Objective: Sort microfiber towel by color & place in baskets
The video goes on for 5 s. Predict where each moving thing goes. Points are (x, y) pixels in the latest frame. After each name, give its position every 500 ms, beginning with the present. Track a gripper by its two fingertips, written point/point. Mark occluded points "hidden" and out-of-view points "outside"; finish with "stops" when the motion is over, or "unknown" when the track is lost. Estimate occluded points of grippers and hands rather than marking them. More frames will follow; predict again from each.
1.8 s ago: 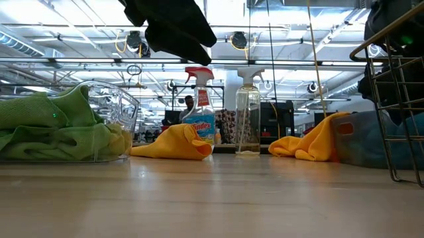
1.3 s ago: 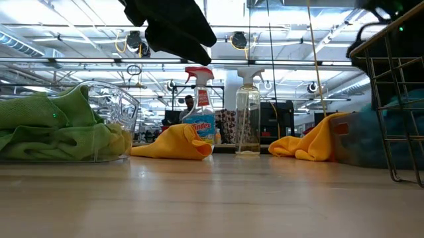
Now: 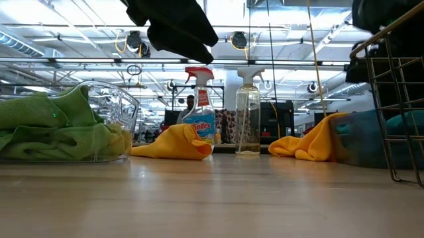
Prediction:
robot's right gripper: (387, 134)/(387, 134) (394, 161)/(394, 161) (388, 119)/(388, 119) outside outside (421, 134)/(421, 134) outside (397, 104)/(397, 104) (411, 140)/(411, 140) (357, 88)/(357, 88) (315, 116)/(321, 115)

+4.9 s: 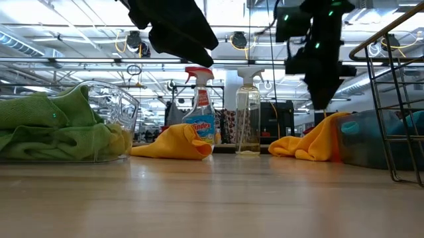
orange microfiber towel: (311, 142) (311, 142) (312, 143) (311, 106) (310, 85) hidden hidden hidden hidden (422, 157) hidden
robot's left gripper: (211, 63)/(214, 46) (210, 64)/(213, 48) (209, 65)/(213, 49) (209, 66)/(212, 51) (212, 62)/(224, 57) (250, 6)/outside (250, 52)/(268, 40) (250, 61)/(268, 51) (250, 60)/(268, 48) (240, 73)/(257, 64) (228, 89)/(243, 86)
robot's right gripper: (317, 108)/(321, 108) (308, 137)/(321, 132) (319, 148)/(322, 146) (305, 111)/(305, 111) (327, 6)/(327, 6) outside outside outside outside outside outside

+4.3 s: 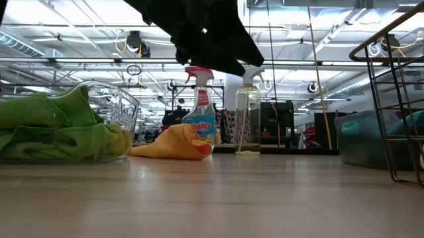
orange microfiber towel: (174, 144) (174, 144) (174, 144) (174, 144) (174, 144) (174, 144) (173, 145) (172, 142) (187, 113) (203, 84) (210, 58)
robot's left gripper: (242, 70)/(259, 61) (230, 86)/(244, 83) (228, 89)/(243, 86) (221, 92)/(235, 91) (204, 69)/(214, 71) (183, 107)/(194, 110) (179, 127)/(193, 135) (178, 158)/(184, 164) (182, 144)/(182, 145) (198, 46)/(198, 46) outside

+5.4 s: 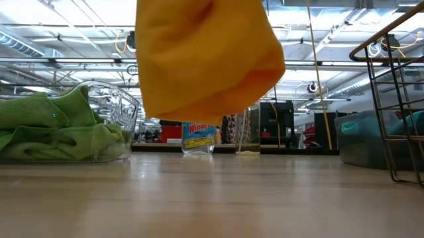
orange microfiber towel: (207, 54) (199, 48) (208, 41) (210, 27) hidden hidden hidden hidden hidden hidden (420, 113)

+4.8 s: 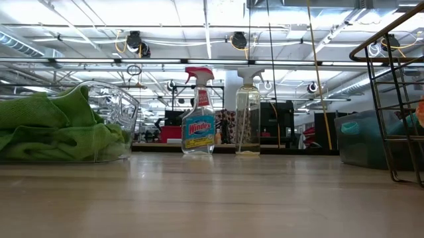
orange microfiber towel: (421, 112) (420, 115) (414, 135) stops
robot's left gripper: outside outside outside outside outside outside (178, 25)/(178, 25) (163, 46)/(163, 45) (155, 53)/(155, 53) (137, 51)/(137, 50) (114, 45)/(114, 45)
robot's right gripper: outside outside outside outside outside (272, 2)/(272, 2) (279, 49)/(279, 49) (289, 73)/(289, 73) (299, 83)/(299, 83) (302, 83)/(302, 83) (311, 73)/(311, 73)

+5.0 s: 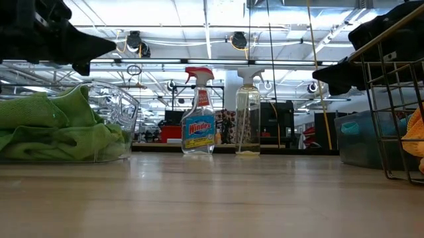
robot's left gripper: (114, 45)/(114, 45) (105, 42)/(105, 42) (104, 52)/(104, 52) (106, 54)/(106, 54) (106, 54)/(106, 54) (106, 55)/(106, 55) (106, 55)/(106, 55) (103, 53)/(103, 53) (107, 58)/(107, 58) stops
robot's right gripper: (311, 73)/(311, 73) (320, 70)/(320, 70) (327, 63)/(327, 63) (327, 56)/(327, 56) (336, 47)/(336, 47) (336, 54)/(336, 54) (336, 59)/(336, 59) stops

